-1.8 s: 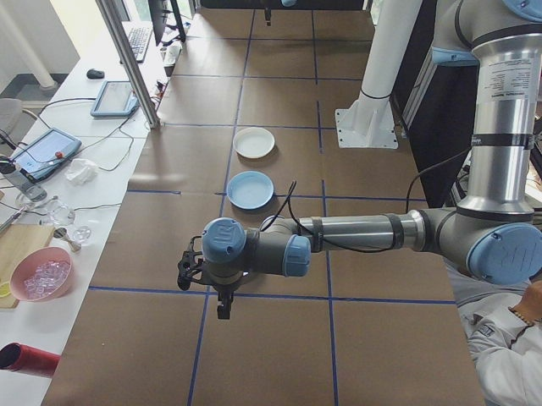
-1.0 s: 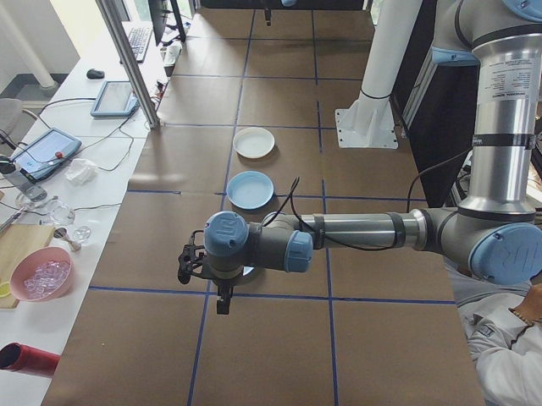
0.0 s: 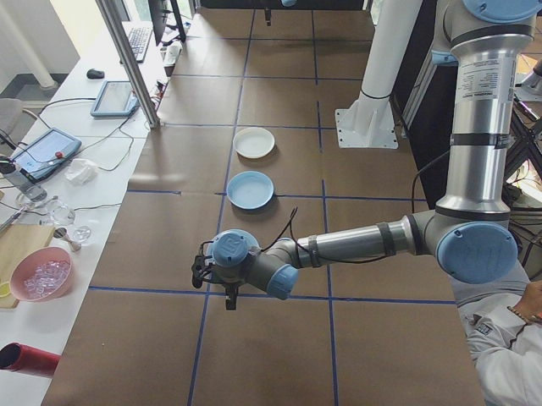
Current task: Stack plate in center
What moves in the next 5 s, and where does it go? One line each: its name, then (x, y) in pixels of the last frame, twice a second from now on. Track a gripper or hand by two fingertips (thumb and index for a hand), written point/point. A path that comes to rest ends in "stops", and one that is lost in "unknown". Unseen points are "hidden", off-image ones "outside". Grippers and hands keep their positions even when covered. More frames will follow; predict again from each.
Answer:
light blue plate: (240, 255) (240, 255) (240, 255) (240, 255) (240, 255) (240, 255) (240, 255) (237, 241) (232, 222) (227, 203) (233, 190)
left gripper: (230, 310)/(231, 304) (228, 304)/(230, 298) (227, 298)/(228, 292) (225, 293)/(226, 286) (226, 292)/(227, 285) (228, 293)/(229, 285) (233, 293)/(234, 283) (230, 276)/(232, 267) (225, 254)/(227, 247) (221, 232)/(222, 227) (227, 217)/(228, 213)

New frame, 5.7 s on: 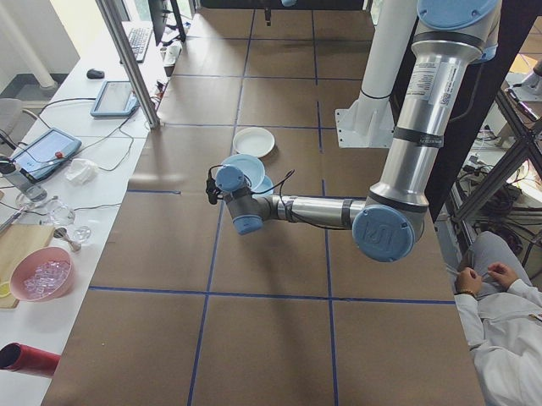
light blue plate: (242, 173) (248, 177) (252, 181) (252, 183) (252, 184) (251, 186) stops
left gripper: (237, 199)/(238, 195) (243, 201)/(243, 197) (246, 203)/(247, 199) (246, 205)/(247, 200) (245, 206)/(246, 202) (244, 207)/(245, 203) (244, 208)/(245, 204) (243, 209)/(244, 204) (242, 210)/(243, 205) (236, 199)/(237, 193) (237, 174)/(238, 168)
hand on the left: (480, 277)/(474, 271) (480, 277)/(474, 271) (482, 279)/(476, 272) (489, 287)/(481, 278) (497, 297)/(488, 288) (505, 309)/(498, 300) (508, 315)/(502, 307) (501, 308)/(494, 300) (494, 300)/(486, 293) (489, 300)/(481, 293) (491, 310)/(490, 301)
hand on the right: (489, 272)/(489, 267) (489, 272)/(489, 267) (492, 275)/(492, 270) (505, 285)/(502, 278) outside outside outside outside (528, 295)/(524, 289) (530, 295)/(525, 289) (533, 300)/(530, 295)

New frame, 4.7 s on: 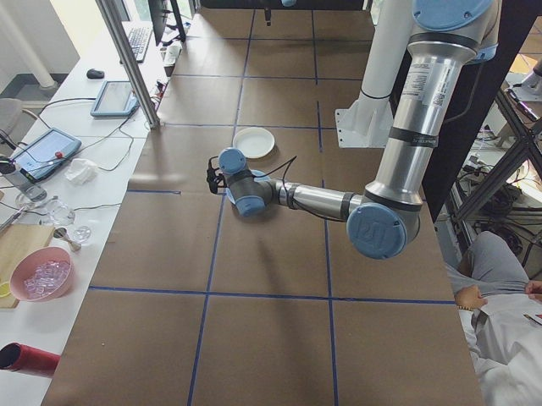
white plate: (253, 142) (253, 142) (253, 142) (253, 142) (252, 142) (249, 142) (246, 143) (245, 163) (246, 177) (248, 185) (249, 187)
left gripper: (233, 194)/(234, 188) (240, 162)/(240, 156) (247, 153)/(248, 148) (252, 152)/(253, 148) (254, 152)/(255, 149) (250, 152)/(250, 149) (246, 153)/(246, 150) (244, 181)/(245, 177) (245, 198)/(246, 193) (247, 205)/(248, 201) (247, 207)/(248, 203)
hand on the left: (487, 301)/(480, 293) (493, 315)/(495, 305) (490, 310)/(495, 300) (489, 309)/(490, 297) (493, 313)/(492, 300) (506, 322)/(507, 311) (519, 329)/(522, 321) (525, 310)/(525, 300) (508, 288)/(505, 282) (482, 271)/(477, 268) (480, 278)/(475, 274)
hand on the right: (530, 295)/(526, 289) (535, 303)/(532, 299) outside outside outside outside outside (535, 293)/(532, 284) (520, 284)/(516, 277) (500, 274)/(496, 269) (495, 279)/(492, 275)

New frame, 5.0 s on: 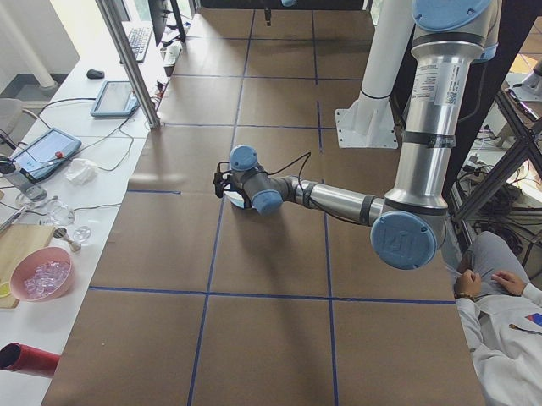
left gripper: (247, 207)/(248, 203) (247, 209)/(248, 204) (246, 210)/(247, 206) (246, 210)/(247, 205) (246, 210)/(247, 205) (245, 216)/(246, 211) (242, 225)/(243, 220) (240, 239)/(240, 233) (234, 274)/(236, 268) (229, 309)/(231, 303) (235, 322)/(236, 316)

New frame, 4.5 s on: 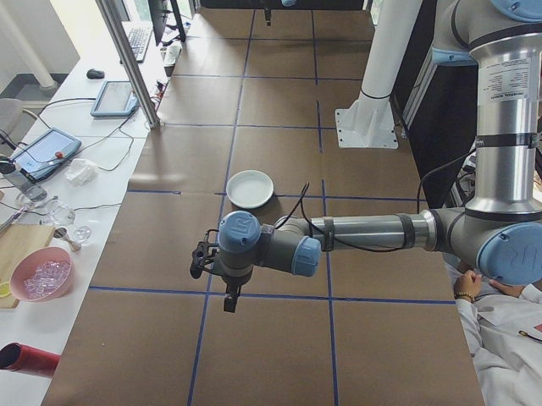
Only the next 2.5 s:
left gripper: (229, 312)/(230, 306) (235, 323)/(236, 317) (238, 325)/(238, 319) stops

